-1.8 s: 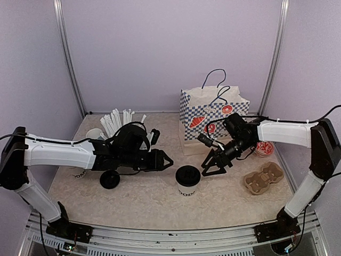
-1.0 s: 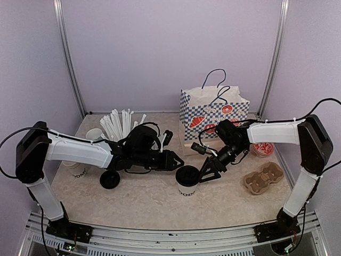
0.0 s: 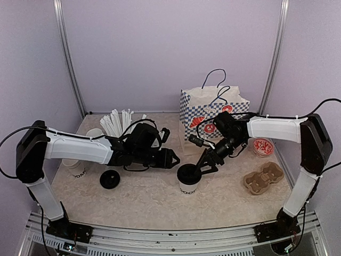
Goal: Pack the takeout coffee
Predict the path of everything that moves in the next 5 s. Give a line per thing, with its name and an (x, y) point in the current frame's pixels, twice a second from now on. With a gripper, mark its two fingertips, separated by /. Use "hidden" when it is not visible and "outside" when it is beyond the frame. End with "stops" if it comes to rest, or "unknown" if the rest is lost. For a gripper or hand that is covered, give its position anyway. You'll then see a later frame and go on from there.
white coffee cup with black lid: (189, 179) (190, 180) (190, 180) (190, 180) (184, 174) (170, 160) (156, 148) stops
robot's left gripper: (170, 161)/(179, 161) (160, 126)/(181, 132) (125, 75)/(145, 79) (119, 88)/(140, 93) (119, 87)/(140, 93) (117, 87)/(139, 92) (115, 86)/(137, 92) (115, 87)/(136, 91) (118, 121)/(130, 122) (109, 171)/(121, 174) (100, 162)/(112, 163)
robot's right gripper: (196, 174)/(197, 167) (201, 168)/(201, 152) (195, 181)/(192, 160) (190, 182)/(187, 164) (189, 182)/(186, 167) (165, 159)/(166, 144) (151, 146)/(156, 133) (151, 150)/(158, 134) (192, 149)/(192, 130) (203, 175)/(200, 155) (203, 176)/(199, 157)

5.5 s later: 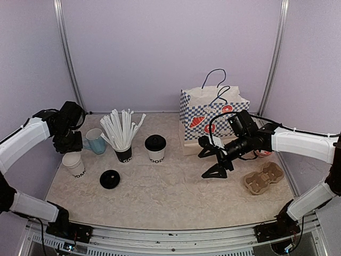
white paper cup: (74, 164) (74, 164) (74, 164) (98, 105) (158, 121) (180, 169) (183, 183) stops
black plastic lid: (110, 179) (110, 179) (110, 179) (110, 179) (110, 179) (110, 179) (110, 179) (110, 179) (110, 179) (110, 179) (117, 179)
robot's left gripper: (69, 150)/(78, 148) (76, 154)/(80, 153) (80, 155)/(80, 155) (95, 90)/(96, 90) (158, 122)/(159, 123) (187, 178)/(187, 179) (189, 190)/(190, 191) (187, 183)/(190, 189) (124, 172)/(130, 176) (117, 179)/(122, 181) (118, 182)/(120, 183)
robot's right gripper: (203, 176)/(199, 157) (203, 176)/(200, 157) (202, 177)/(200, 157) (202, 178)/(199, 159) (213, 162)/(214, 145) (216, 156)/(218, 139) (216, 157)/(218, 140) (216, 159)/(217, 142) stops

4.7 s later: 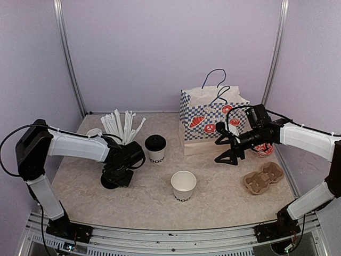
black plastic lid: (111, 180) (122, 178) (150, 147) (179, 117) (185, 108) (184, 106) (184, 104) (187, 118) (192, 137) (185, 170) (184, 174)
robot's left gripper: (118, 181)/(122, 183) (131, 181)/(133, 182) (172, 153)/(174, 153) (188, 114)/(190, 115) (189, 104)/(189, 105) (187, 106)/(188, 106) (187, 103)/(187, 103) (178, 110)/(181, 111) (166, 161)/(172, 163) (149, 158)/(156, 160) (146, 157)/(153, 158)
robot's right gripper: (216, 160)/(216, 143) (216, 161)/(216, 144) (218, 146)/(218, 127) (216, 116)/(213, 99) (197, 114)/(193, 98) (189, 114)/(186, 99) (187, 110)/(185, 99) (188, 120)/(187, 109) (197, 146)/(193, 131) (192, 178)/(185, 163) (190, 181)/(184, 166)

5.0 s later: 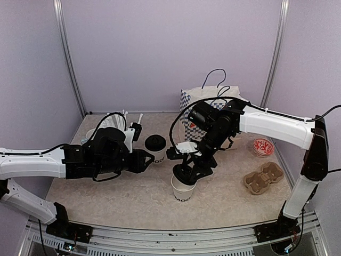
robot's left gripper: (146, 157)/(153, 158) (146, 157)/(153, 158) (146, 158)/(153, 159) (145, 157)/(153, 158) (145, 156)/(153, 158) (145, 157)/(152, 158) (143, 158)/(150, 159) (153, 165)/(159, 166) (166, 171)/(170, 171) (168, 174)/(172, 175) (169, 178)/(173, 178)
robot's right gripper: (190, 181)/(184, 166) (189, 183)/(184, 169) (189, 185)/(184, 170) (190, 182)/(185, 167) (191, 183)/(186, 168) (189, 184)/(184, 169) (187, 187)/(182, 169) (192, 173)/(190, 154) (200, 169)/(201, 161) (197, 173)/(197, 167) (195, 178)/(195, 173)

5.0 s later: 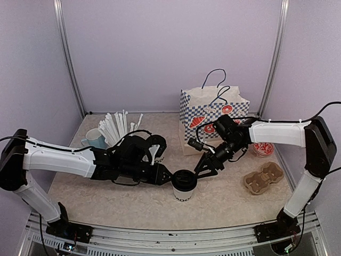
robot's left gripper: (169, 177)/(173, 178) (169, 176)/(173, 177) (170, 174)/(174, 174) (173, 166)/(178, 167) (171, 168)/(177, 170) (175, 176)/(179, 177) (176, 175)/(179, 176) (177, 172)/(182, 174) (166, 161)/(173, 163) (161, 178)/(167, 180) (165, 186)/(172, 188)
robot's right gripper: (195, 177)/(195, 172) (194, 181)/(194, 176) (192, 181)/(193, 177) (194, 190)/(192, 183) (198, 190)/(197, 183) (195, 190)/(195, 185) (193, 190)/(194, 189) (195, 195)/(193, 191) (196, 202)/(192, 196) (200, 183)/(199, 177) (193, 177)/(194, 172)

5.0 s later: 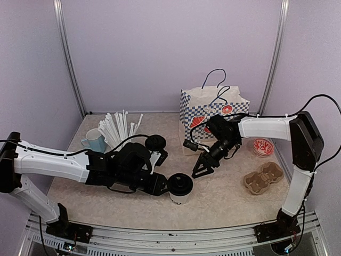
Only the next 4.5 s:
white paper cup: (180, 189) (182, 188) (182, 188) (181, 187) (177, 191) (164, 190) (161, 190) (150, 187) (135, 182) (118, 174)
black plastic lid: (180, 184) (182, 182) (182, 182) (181, 182) (180, 183) (164, 185) (160, 185) (150, 181) (134, 176) (117, 168)
robot's left gripper: (165, 186)/(172, 188) (168, 186)/(174, 188) (168, 188)/(174, 190) (167, 185)/(173, 188) (167, 155)/(175, 161) (146, 132)/(162, 142) (122, 113)/(145, 118) (100, 97)/(124, 96) (100, 105)/(124, 108) (94, 101)/(116, 101)
robot's right gripper: (193, 177)/(194, 172) (191, 176)/(192, 172) (190, 177)/(191, 173) (190, 176)/(192, 171) (195, 167)/(196, 155) (199, 173)/(195, 154) (192, 188)/(187, 167) (173, 198)/(170, 184) (146, 187)/(145, 176) (127, 178)/(129, 169)

